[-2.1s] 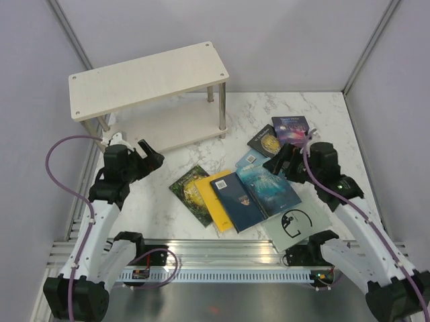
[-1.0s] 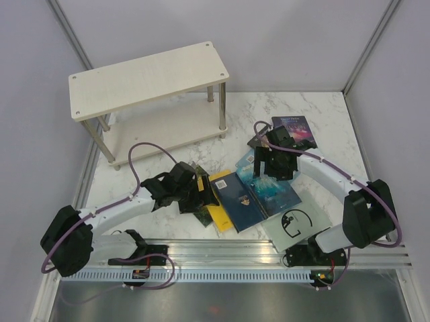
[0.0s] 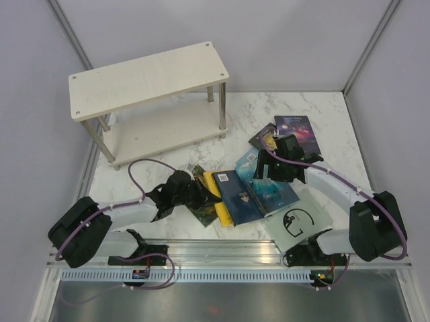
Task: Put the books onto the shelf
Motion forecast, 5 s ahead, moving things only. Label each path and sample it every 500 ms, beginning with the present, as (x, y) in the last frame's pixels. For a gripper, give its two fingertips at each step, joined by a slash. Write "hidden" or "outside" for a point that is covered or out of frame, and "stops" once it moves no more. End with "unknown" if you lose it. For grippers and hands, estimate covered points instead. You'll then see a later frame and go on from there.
yellow book: (228, 197) (215, 195) (188, 154) (149, 88) (117, 77) (109, 84) (108, 88) stops
dark green and gold book: (202, 195) (198, 193) (191, 193) stops
robot's left gripper: (220, 201)/(220, 201) (203, 202)/(204, 202) (182, 155)/(182, 154) (137, 79)/(137, 79) (105, 73)/(105, 73) (86, 82)/(87, 80) (69, 99)/(79, 82) (113, 108)/(130, 97) (162, 201)/(177, 194) (168, 203)/(182, 194) (167, 201)/(181, 191)
robot's right gripper: (254, 178)/(274, 180) (248, 178)/(267, 181) (233, 169)/(249, 175) (233, 165)/(248, 171) (234, 168)/(248, 175) (234, 175)/(250, 181) (236, 181)/(252, 187) (237, 183)/(253, 188) (223, 185)/(240, 187) (209, 186)/(227, 187) (207, 185)/(224, 187)

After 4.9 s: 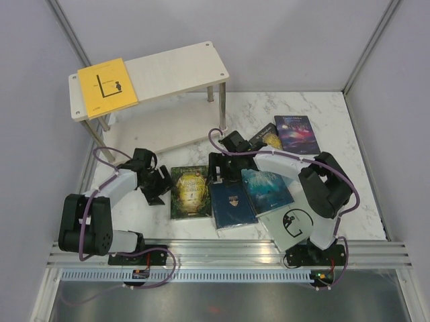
dark green and gold book: (191, 193) (188, 189) (181, 177) (176, 171) (177, 174) (181, 177) (183, 173) (189, 161) (183, 150) (164, 114) (139, 77)
robot's left gripper: (164, 203)/(179, 192) (184, 197)/(190, 190) (181, 190)/(183, 189) (176, 174)/(178, 173) (177, 173)/(178, 172) (182, 178)/(182, 177) (179, 184)/(184, 176) (177, 191)/(181, 185) (181, 182)/(182, 180) (176, 162)/(177, 161) (137, 101)/(138, 100)
robot's right gripper: (207, 185)/(224, 187) (203, 185)/(219, 187) (204, 186)/(219, 187) (205, 179)/(221, 181) (196, 176)/(211, 178) (191, 176)/(195, 177) (193, 174)/(193, 174) (200, 161)/(201, 162) (199, 160)/(199, 160) (196, 150)/(202, 156) (215, 140)/(222, 147)

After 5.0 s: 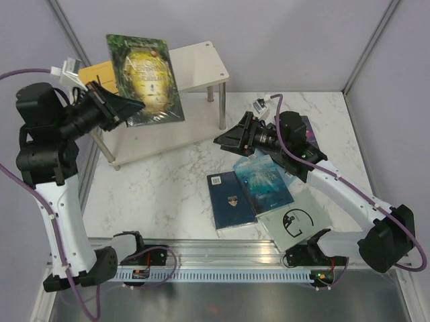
dark green and gold book: (145, 80) (124, 78) (109, 79) (103, 82) stops
navy blue book: (232, 199) (232, 199) (232, 199) (232, 199) (232, 199) (232, 199) (232, 199) (233, 199) (234, 197) (215, 191) (175, 153)
robot's left gripper: (142, 104)/(143, 103) (98, 89)/(98, 87) (98, 90)/(98, 88) (88, 97)/(91, 84) (47, 111)/(55, 91) (144, 148)/(156, 138) (185, 215)/(196, 206) (202, 211)/(211, 203) (228, 207)/(233, 203) (215, 198)/(218, 196) (181, 129)/(185, 128)
robot's right gripper: (215, 140)/(221, 146) (218, 144)/(225, 150) (218, 146)/(225, 152) (220, 147)/(227, 153) (220, 152)/(228, 158) (230, 163)/(242, 167) (250, 179)/(267, 182) (257, 188)/(274, 190) (257, 187)/(272, 189) (246, 183)/(265, 186) (234, 177)/(252, 182)

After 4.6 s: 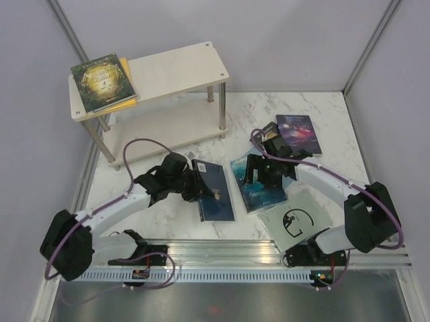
navy blue book: (213, 191) (169, 147) (125, 103) (82, 59) (84, 71) (94, 80) (101, 81) stops
robot's left gripper: (210, 197)/(214, 195) (170, 114)/(174, 113) (102, 73)/(104, 69) (84, 66)/(84, 62) (90, 83)/(90, 79) (91, 86)/(92, 81) (93, 92)/(97, 80) (66, 99)/(76, 82) (48, 79)/(66, 61) (186, 151)/(205, 149) (222, 190)/(236, 185)
robot's right gripper: (243, 184)/(262, 188) (234, 178)/(251, 183) (235, 183)/(251, 188) (235, 186)/(252, 191) (234, 187)/(251, 191) (233, 187)/(249, 191) (233, 186)/(249, 190) (233, 187)/(249, 192) (233, 186)/(250, 190) (252, 170)/(272, 174) (267, 180)/(287, 186)

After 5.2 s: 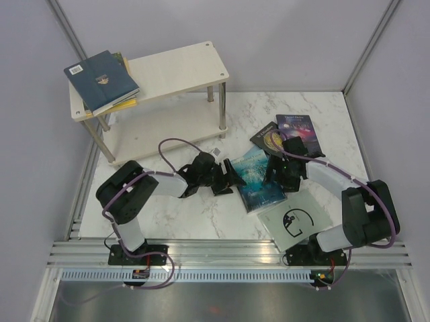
teal ocean-cover book: (257, 182) (248, 180) (241, 179) (225, 171) (215, 161) (210, 166) (204, 172) (201, 177) (202, 176) (202, 176) (199, 170)
robot's left gripper: (233, 191)/(245, 184) (241, 192)/(247, 186) (243, 191)/(245, 188) (225, 186)/(229, 185) (218, 175)/(221, 175) (207, 181)/(210, 180) (209, 184)/(212, 183) (204, 190)/(205, 189) (209, 191)/(210, 190) (175, 190)/(177, 186) (176, 188)/(182, 182)
robot's right gripper: (263, 185)/(281, 191) (264, 187)/(279, 193) (254, 187)/(261, 192) (247, 175)/(260, 184) (234, 146)/(241, 158) (237, 141)/(241, 151) (220, 158)/(226, 166) (217, 163)/(224, 170) (208, 169)/(208, 170) (205, 168)/(205, 169) (201, 165)/(203, 167)

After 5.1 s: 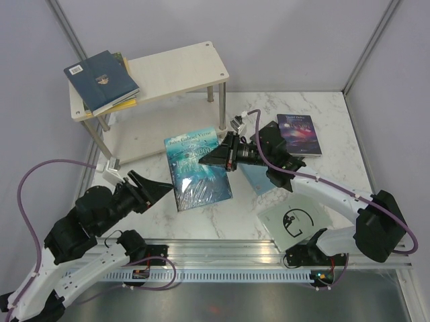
teal ocean-cover book: (198, 168) (193, 164) (178, 148) (162, 133) (147, 118) (117, 73) (92, 38) (95, 61) (97, 72) (99, 76) (99, 76)
robot's left gripper: (166, 190)/(172, 184) (176, 187)/(181, 183) (187, 179)/(190, 177) (180, 177)/(183, 174) (145, 142)/(150, 141) (141, 97)/(145, 93) (89, 60)/(89, 55) (89, 79)/(89, 73) (92, 87)/(92, 80) (82, 91)/(85, 74) (62, 101)/(71, 82)
robot's right gripper: (200, 161)/(201, 163) (195, 156)/(196, 159) (192, 148)/(192, 151) (192, 145)/(191, 154) (207, 138)/(206, 148) (210, 143)/(209, 152) (213, 145)/(214, 153) (213, 147)/(214, 155) (211, 148)/(214, 156) (212, 149)/(214, 157) (213, 151)/(217, 159)

